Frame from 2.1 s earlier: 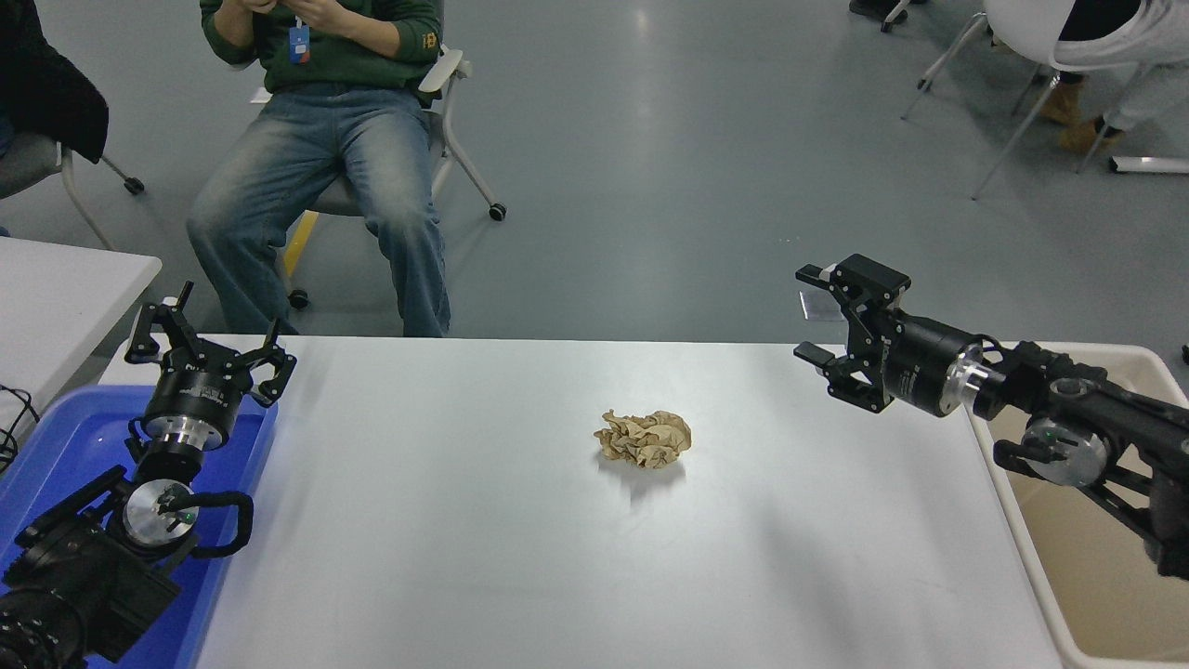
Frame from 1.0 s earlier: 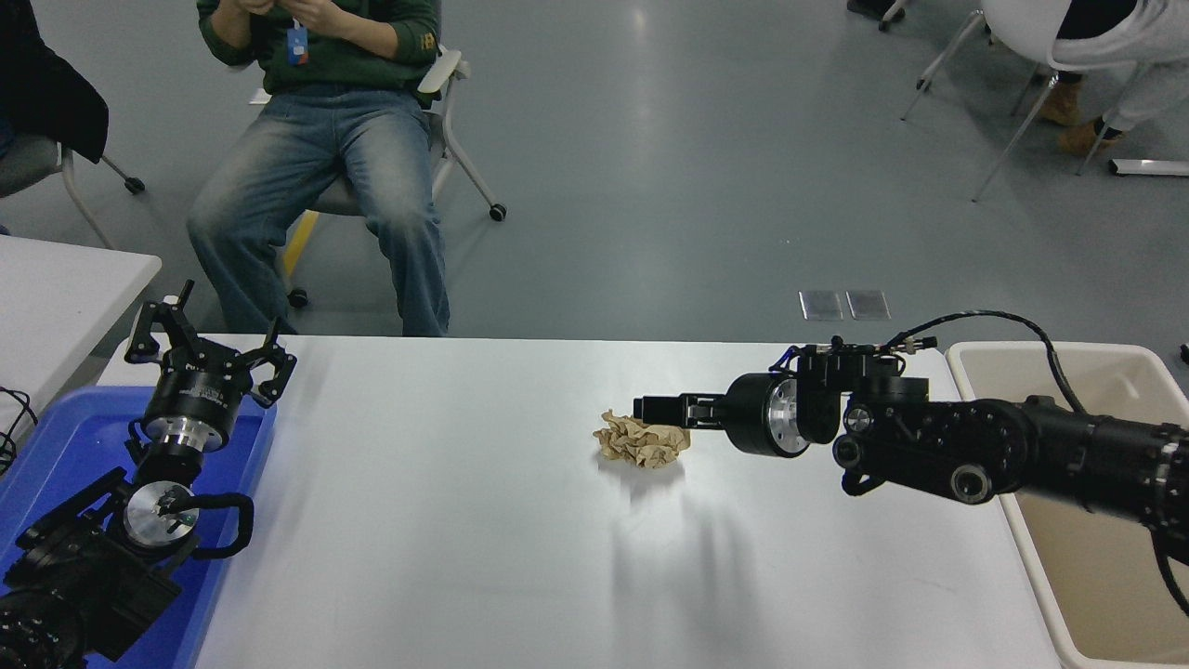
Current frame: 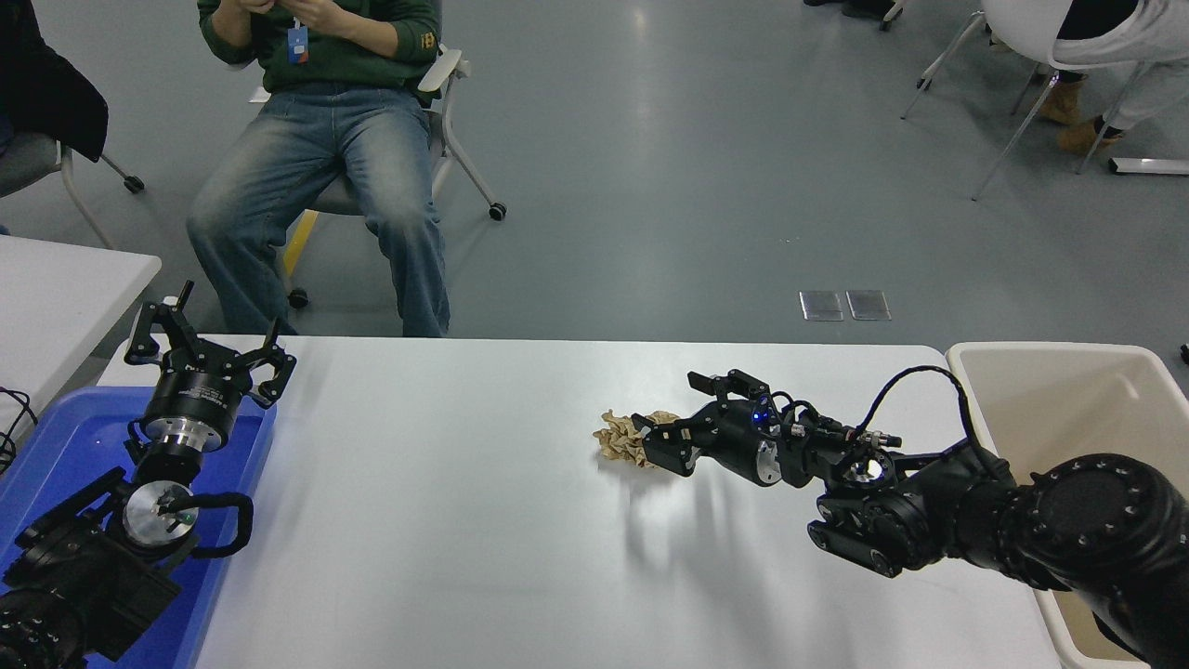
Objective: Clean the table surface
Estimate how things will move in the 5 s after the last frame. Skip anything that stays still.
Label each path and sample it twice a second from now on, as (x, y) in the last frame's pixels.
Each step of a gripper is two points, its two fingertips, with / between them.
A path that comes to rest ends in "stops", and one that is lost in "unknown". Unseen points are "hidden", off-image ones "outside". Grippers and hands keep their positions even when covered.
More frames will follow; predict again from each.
crumpled brown paper ball: (643, 439) (643, 439) (643, 439) (643, 439) (643, 439) (643, 439) (643, 439) (641, 439) (627, 439) (601, 436) (596, 423)
robot's right gripper: (629, 426)/(679, 383) (642, 437)/(693, 402) (620, 430)/(675, 409) (588, 417)/(644, 402) (587, 452)/(638, 417) (604, 456)/(651, 417) (613, 470)/(652, 435) (639, 445)/(639, 445) (642, 447)/(642, 447) (590, 451)/(590, 451) (600, 434)/(600, 434)

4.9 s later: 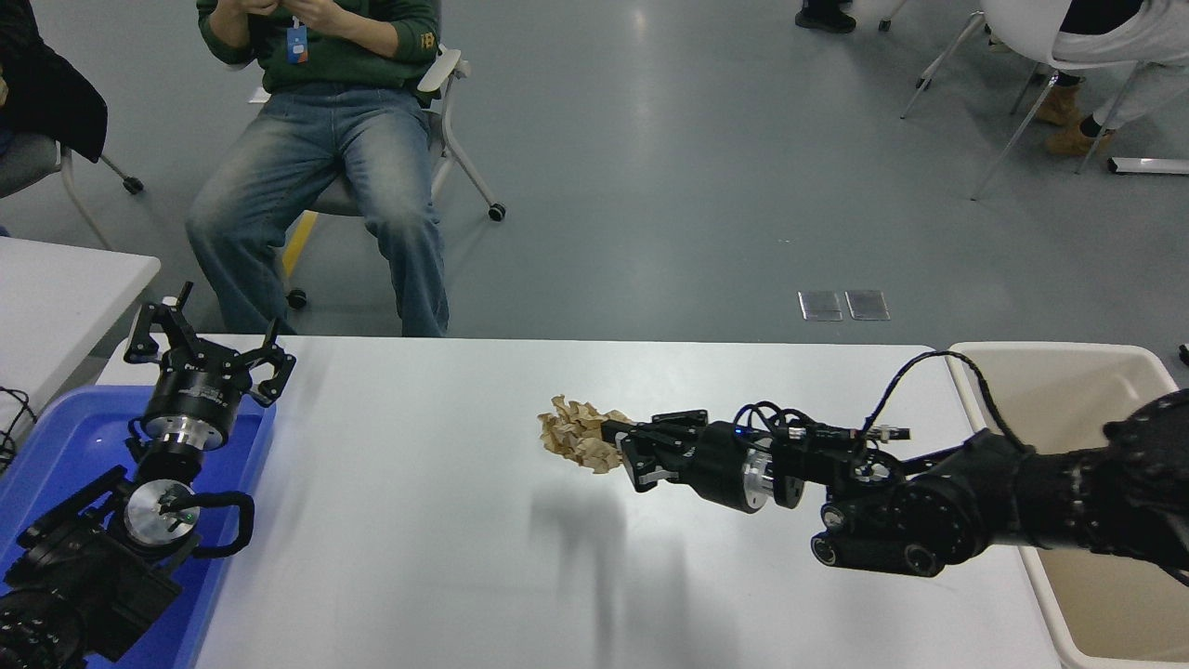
crumpled brown paper ball: (585, 433) (629, 393) (708, 352) (789, 306) (892, 262) (1064, 301) (1157, 399) (1145, 445) (1125, 484) (1131, 505) (1120, 499)
robot's right gripper: (591, 441)/(591, 441) (649, 394)/(649, 394) (732, 350)/(732, 350) (797, 296)/(797, 296) (916, 250)/(916, 250) (1092, 285)/(1092, 285) (1187, 374)/(1187, 374) (1163, 441)/(1163, 441) (1145, 482)/(1145, 482) stops

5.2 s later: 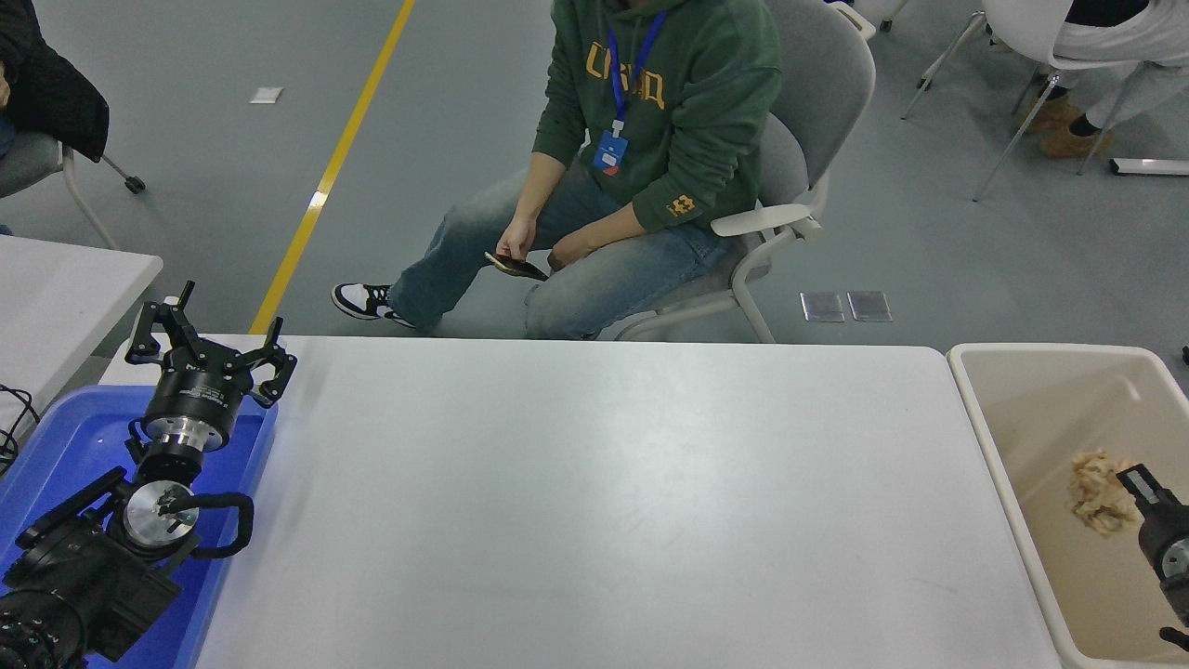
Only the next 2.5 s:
robot's right gripper: (1116, 450)/(1166, 508) (1124, 428)/(1166, 488) (1124, 348)/(1109, 414) (1091, 263)/(1040, 324) (1007, 244)/(935, 290) (935, 265)/(869, 309)

